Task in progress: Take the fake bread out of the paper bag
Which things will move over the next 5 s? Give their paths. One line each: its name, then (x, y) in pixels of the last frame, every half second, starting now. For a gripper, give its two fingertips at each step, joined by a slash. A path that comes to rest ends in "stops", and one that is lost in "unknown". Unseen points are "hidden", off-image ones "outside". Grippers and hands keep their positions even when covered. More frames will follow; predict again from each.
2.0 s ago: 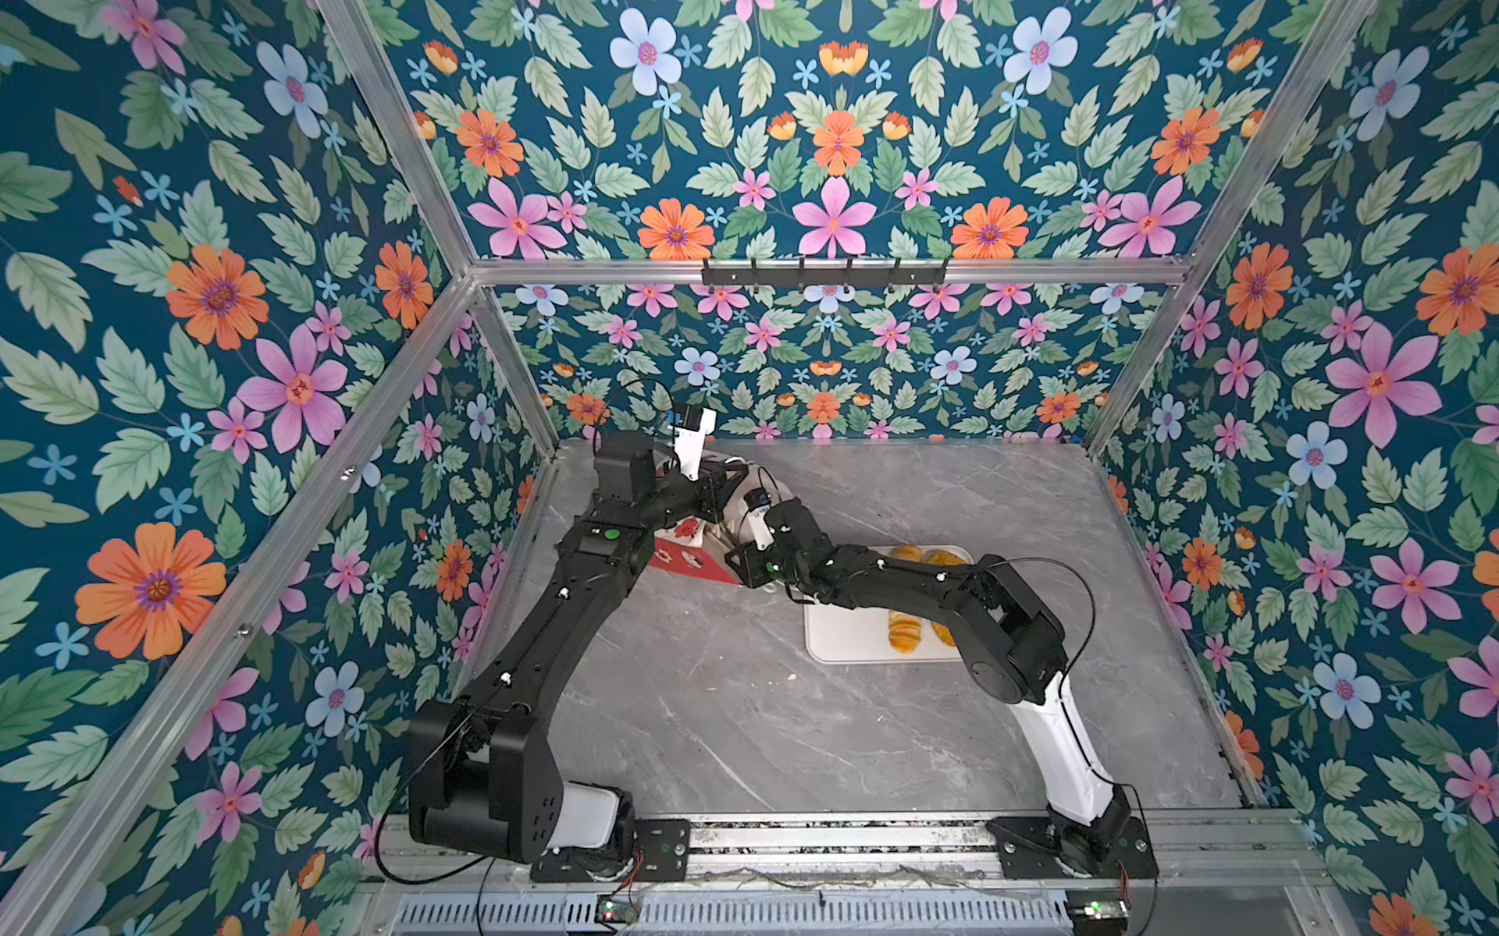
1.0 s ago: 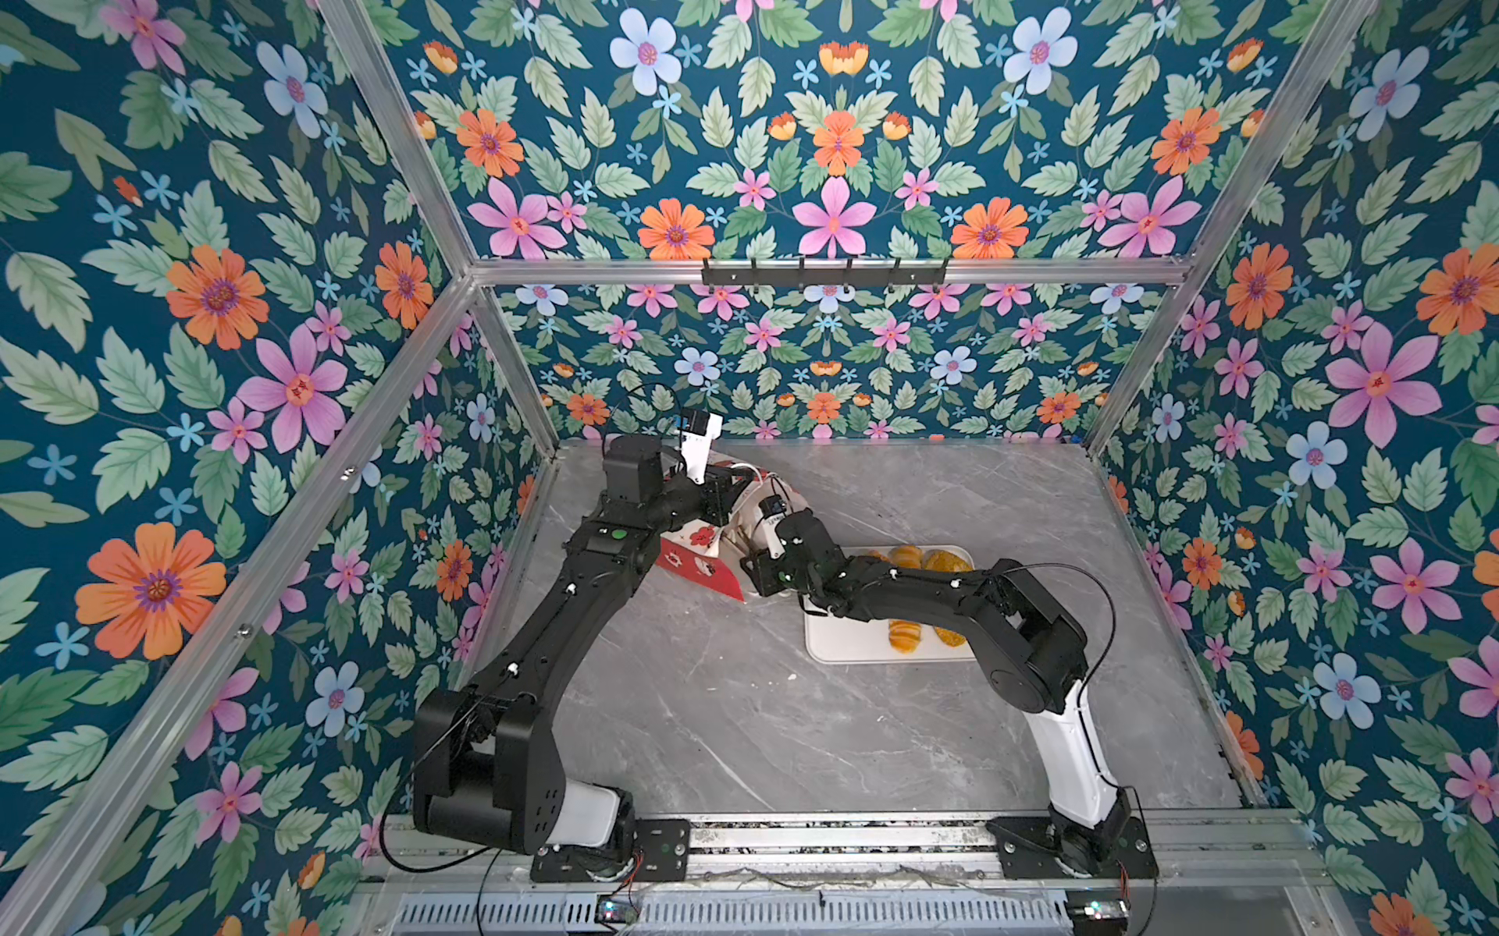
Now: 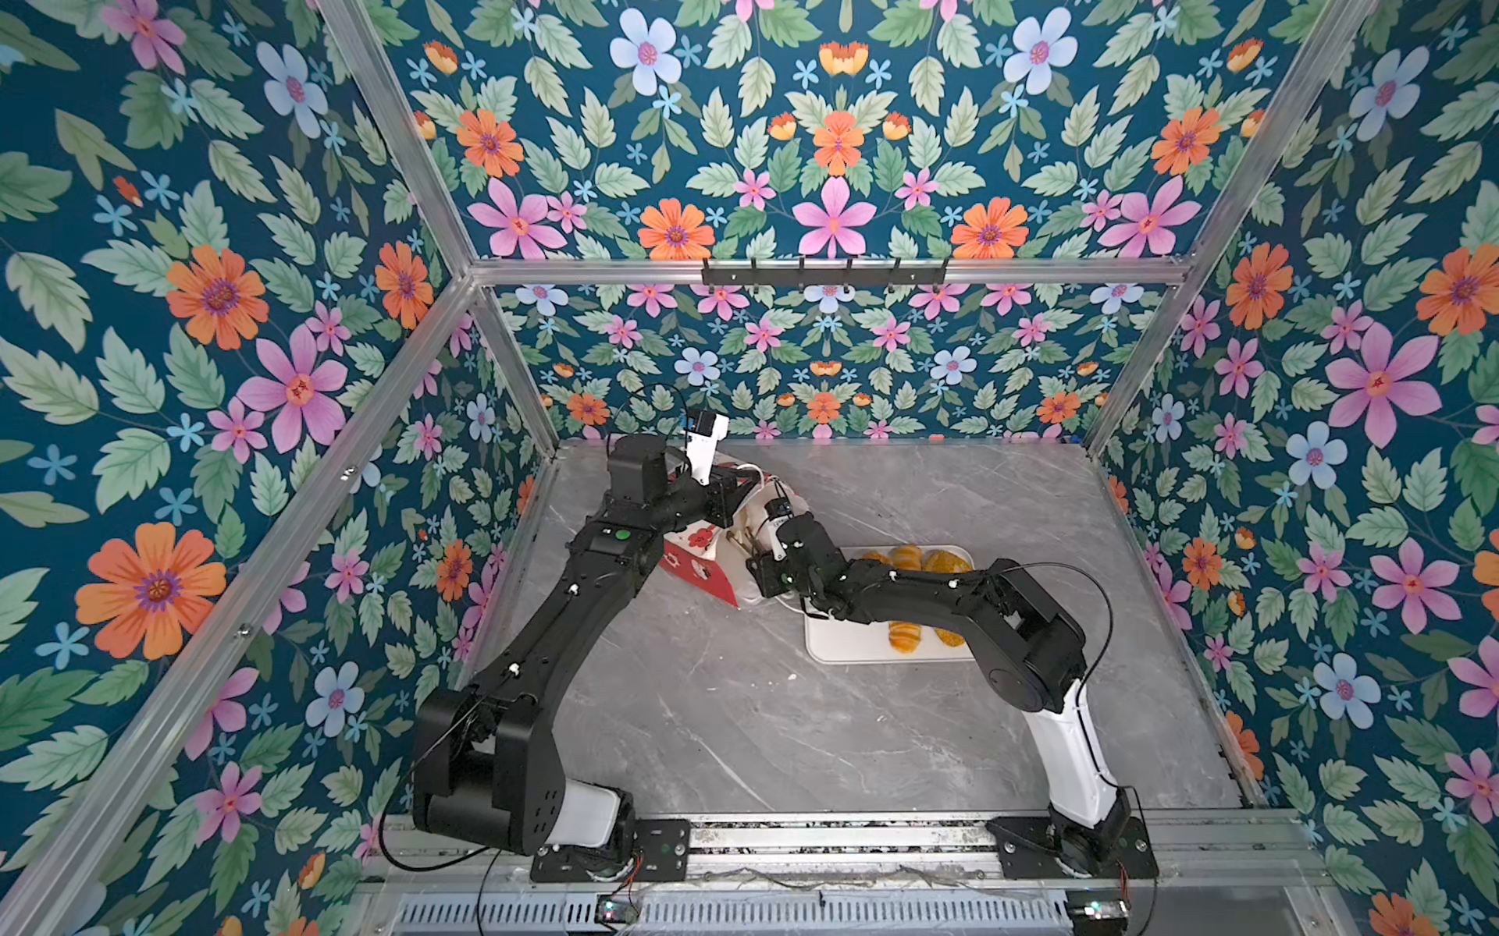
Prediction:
metal tongs: (757, 559) (745, 550) (747, 550) (756, 553) (767, 557) (768, 559) (761, 552) (754, 546) (755, 546) (778, 555) (813, 571)
robot's right gripper: (749, 561)/(766, 556) (742, 548)/(758, 543) (744, 546)/(754, 543) (753, 552)/(763, 549) (760, 562)/(771, 559) (760, 570)/(774, 567) (761, 556)/(775, 555) (748, 551)/(762, 551) (747, 548)/(756, 548) (771, 563)/(781, 562) (813, 583)/(823, 580)

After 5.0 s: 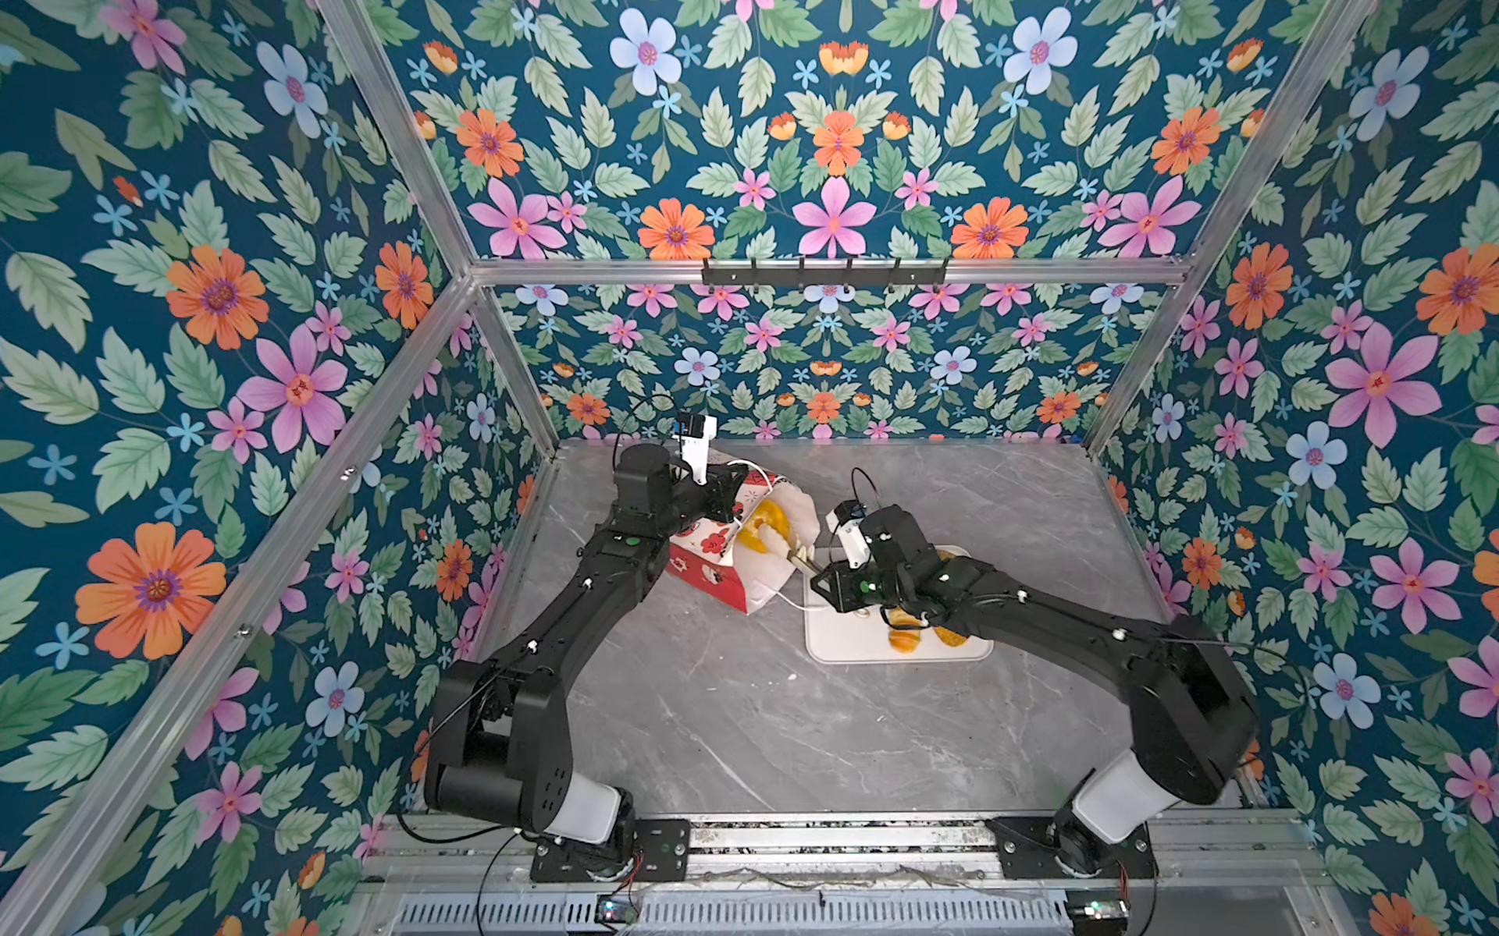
ridged yellow ring bread: (766, 526) (822, 545) (874, 573) (875, 591) (875, 604) (868, 611) (857, 612) (862, 610) (879, 605) (871, 609) (860, 615)
metal tongs: (813, 571) (874, 592) (918, 618) (912, 635) (905, 648) (892, 656) (885, 660) (885, 662) (885, 660) (872, 663) (862, 667)
robot's left gripper: (747, 468)/(748, 468) (718, 461)/(718, 461) (702, 473)/(703, 473) (699, 480)/(699, 480) stops
robot's right gripper: (813, 583)/(823, 580) (885, 619)/(897, 611) (935, 649)/(947, 639) (942, 668)/(955, 657) (927, 682)/(938, 671) (914, 691)/(925, 679) (899, 699)/(911, 688) (900, 697)/(911, 686) (915, 687)/(926, 676) (893, 700)/(904, 688) (879, 706)/(891, 694)

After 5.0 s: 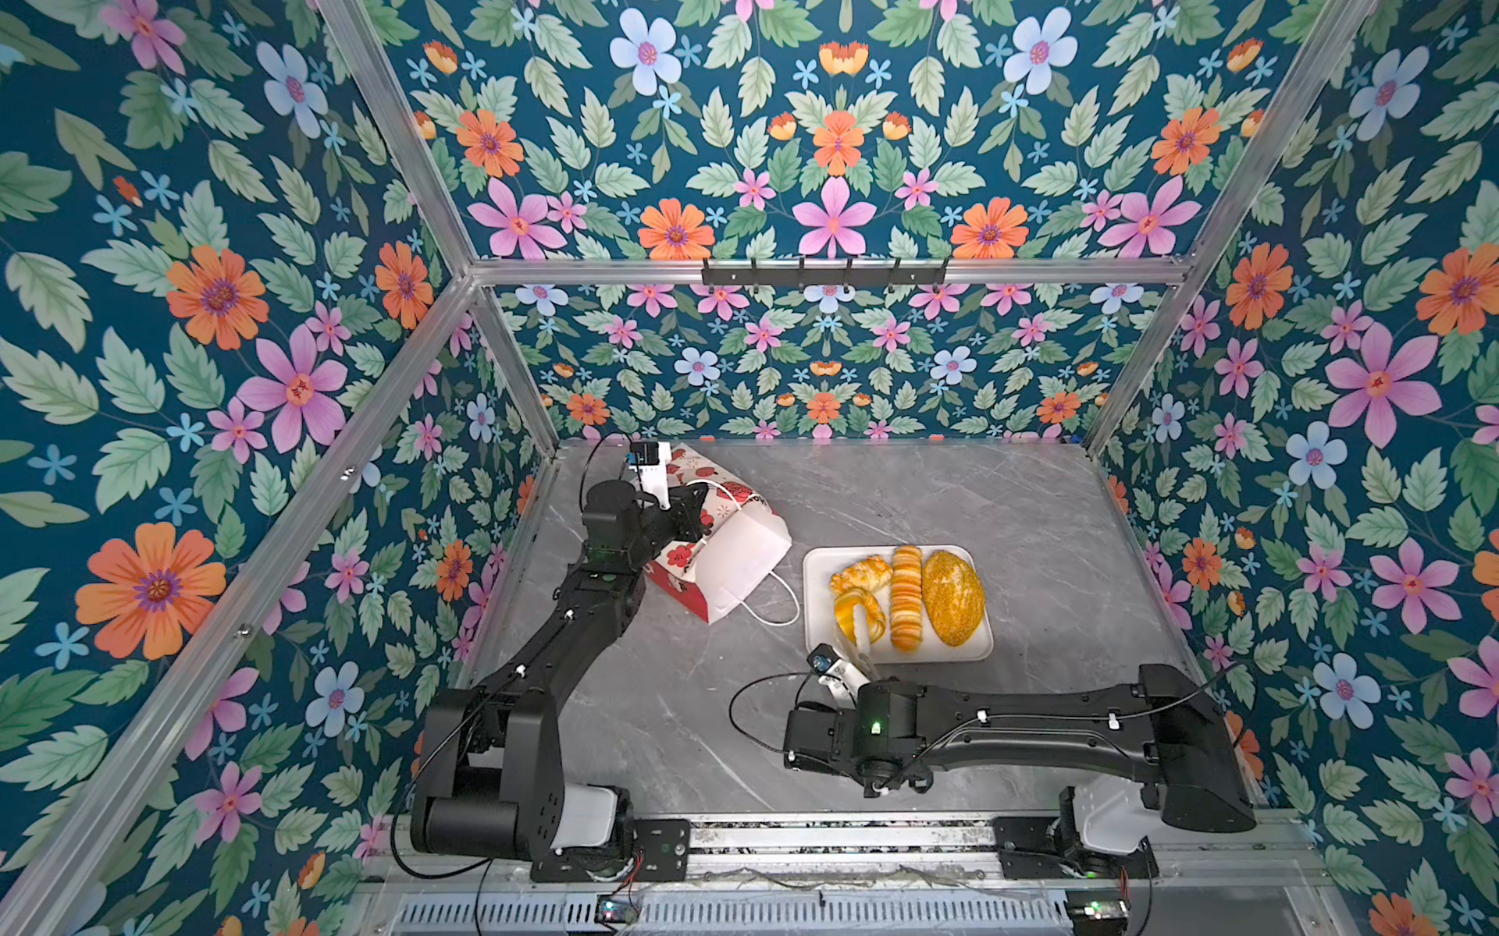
metal tongs: (862, 667) (859, 667) (852, 659) (817, 620) (771, 611) (738, 598) (755, 581) (755, 567) (743, 560) (736, 559) (764, 578)
robot's left gripper: (706, 485)/(706, 485) (706, 485)/(706, 485) (706, 485)/(706, 485) (710, 478)/(710, 478) (712, 486)/(713, 486) (725, 482)/(725, 482) (762, 427)/(762, 427) (787, 429)/(787, 429) (780, 448)/(780, 449) (782, 449)/(783, 449) (773, 471)/(774, 471)
robot's right gripper: (879, 706)/(891, 694) (866, 717)/(878, 705) (869, 698)/(883, 687) (837, 654)/(850, 645) (757, 630)/(767, 622) (732, 608)/(742, 603) (736, 593)/(746, 593) (739, 577)/(747, 580) (726, 566)/(732, 570) (718, 562)/(721, 569) (750, 585)/(759, 588)

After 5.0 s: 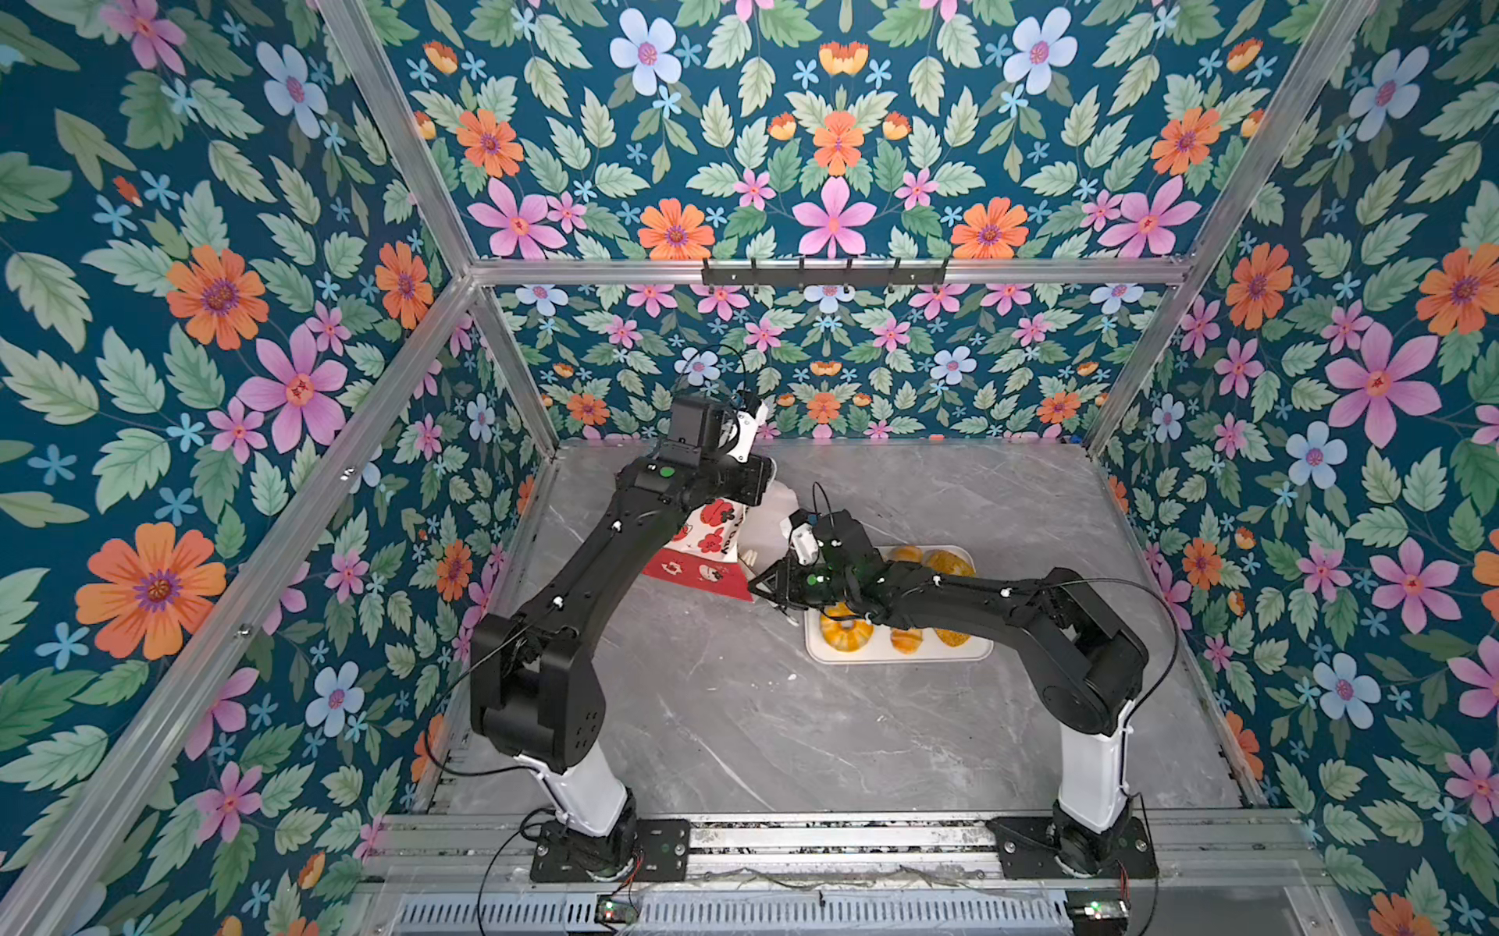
red and white paper bag: (712, 531) (712, 552) (707, 556) (700, 551) (696, 545) (694, 548) (695, 556) (697, 559) (698, 556) (670, 547) (644, 541)
pale smooth bagel: hidden hidden hidden hidden hidden hidden hidden hidden (764, 552) (808, 548) (833, 554)
metal tongs: (764, 578) (768, 580) (760, 570) (751, 563) (745, 559) (740, 558) (746, 558) (774, 572) (810, 585) (862, 581) (890, 575)
robot's left gripper: (773, 471)/(774, 471) (760, 502)/(761, 503) (761, 506)/(763, 506) (763, 519)/(764, 519) (765, 520)/(766, 521) (767, 522)/(768, 522) (768, 521)/(769, 521) (758, 506)/(759, 507) (742, 491)/(743, 491) (710, 492)/(711, 493) (681, 499)/(681, 499)
robot's right gripper: (750, 585)/(758, 588) (762, 588)/(772, 589) (755, 578)/(768, 578) (747, 567)/(760, 567) (744, 564)/(758, 564) (737, 559)/(750, 560) (744, 562)/(753, 562) (762, 575)/(772, 575) (808, 599)/(818, 598) (862, 599)/(874, 598) (881, 591)/(893, 593)

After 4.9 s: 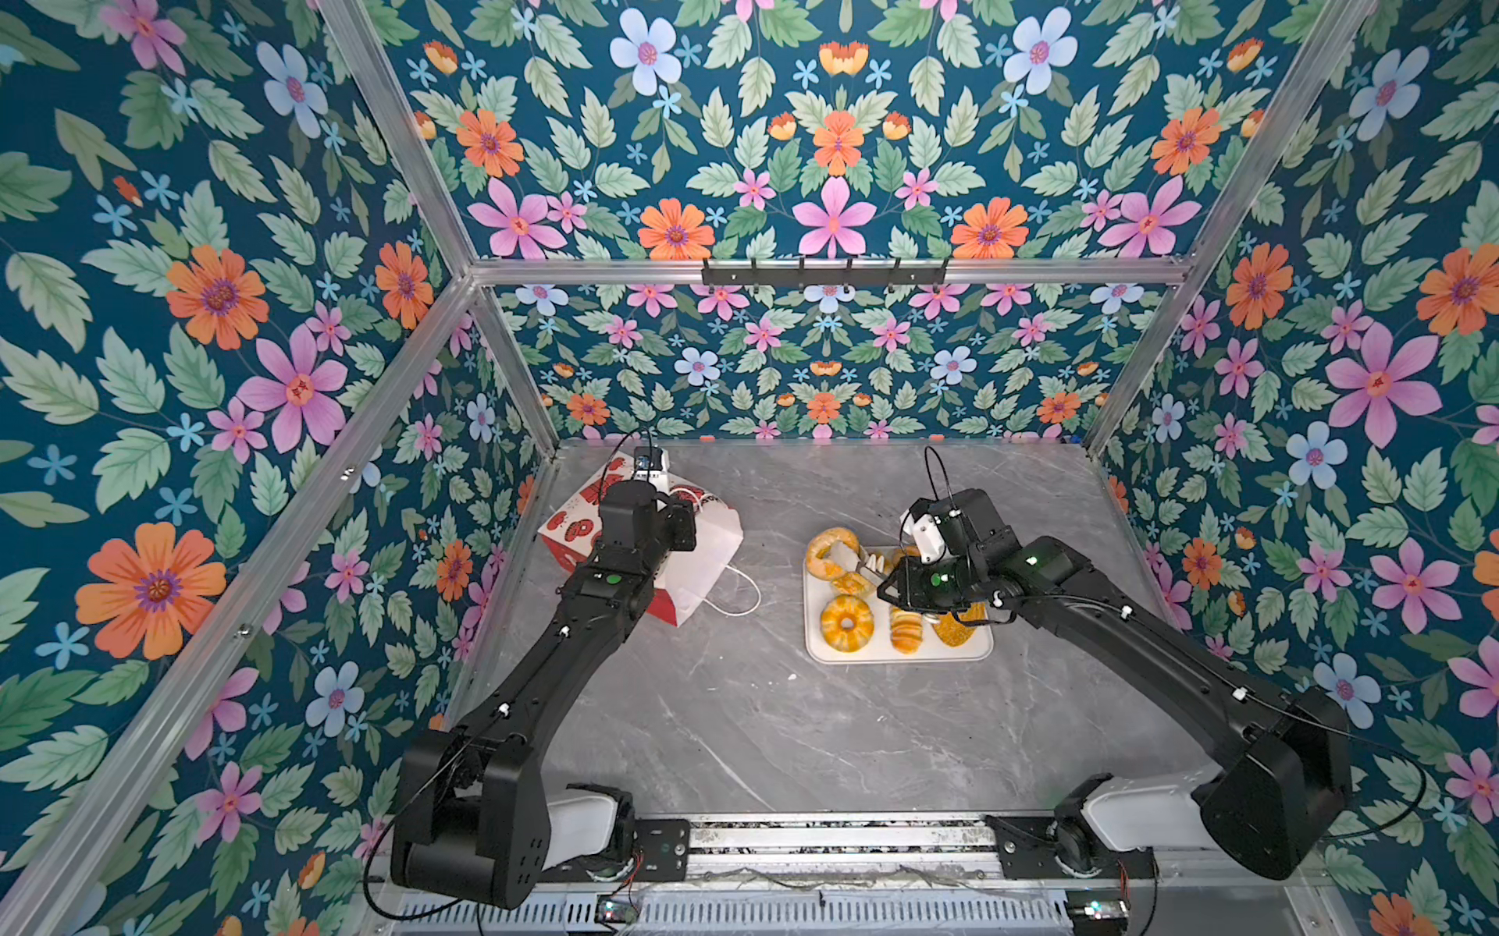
metal tongs: (890, 576) (886, 569) (881, 566) (887, 560) (883, 553) (878, 550) (880, 551) (881, 553) (882, 555) (921, 552) (997, 567)
robot's right gripper: (880, 592)/(891, 593) (878, 582)/(890, 584) (873, 581)/(885, 583) (871, 569)/(882, 571) (877, 564)/(889, 567) (863, 562)/(875, 565) (871, 566)/(882, 569) (869, 570)/(883, 573) (869, 571)/(888, 576) (884, 556)/(904, 560) (997, 582)/(1019, 585)

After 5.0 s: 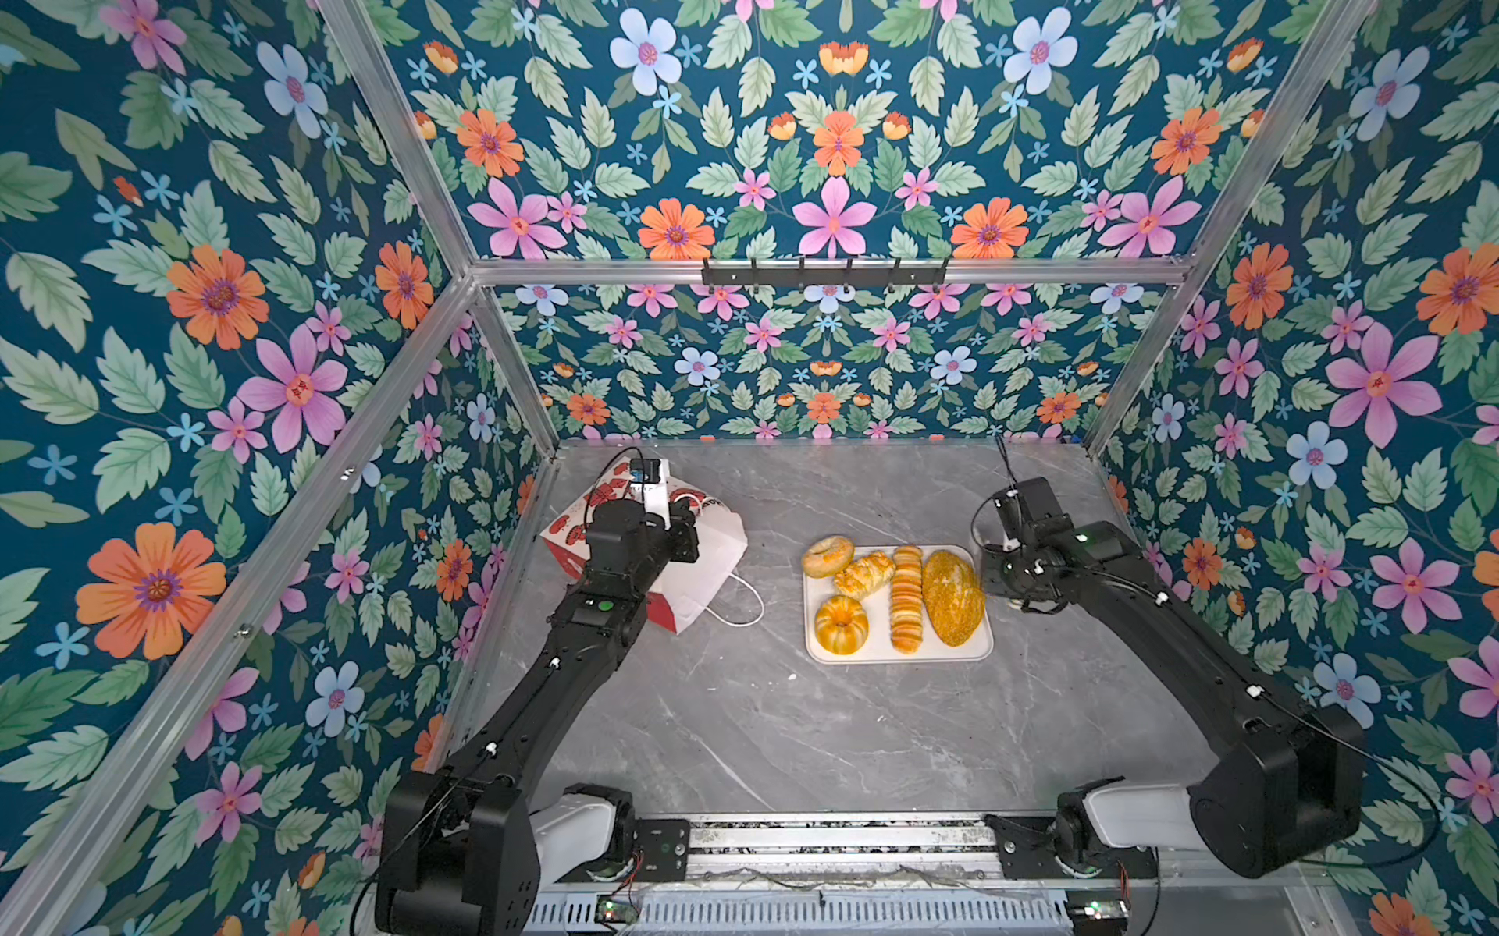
red and white paper bag: (642, 545) (680, 547) (720, 544) (749, 537) (736, 537) (722, 543) (709, 544) (692, 542) (679, 541) (669, 539) (654, 538)
metal tongs: (995, 564) (1022, 605) (1040, 632) stops
robot's left gripper: (688, 501)/(689, 501) (690, 475)/(691, 475) (705, 449)/(706, 449) (716, 434)/(717, 434) (678, 440)/(679, 440) (668, 454)/(668, 454) (633, 470)/(633, 470) (601, 501)/(601, 501) (577, 508)/(587, 504) (554, 515)/(574, 507) (539, 506)/(576, 491)
robot's right gripper: (988, 578)/(1010, 580) (1034, 622)/(1057, 630) (1022, 636)/(1064, 655) (1024, 629)/(1067, 650) (1019, 627)/(1061, 648) (1016, 625)/(1057, 646) (1011, 623)/(1052, 644) stops

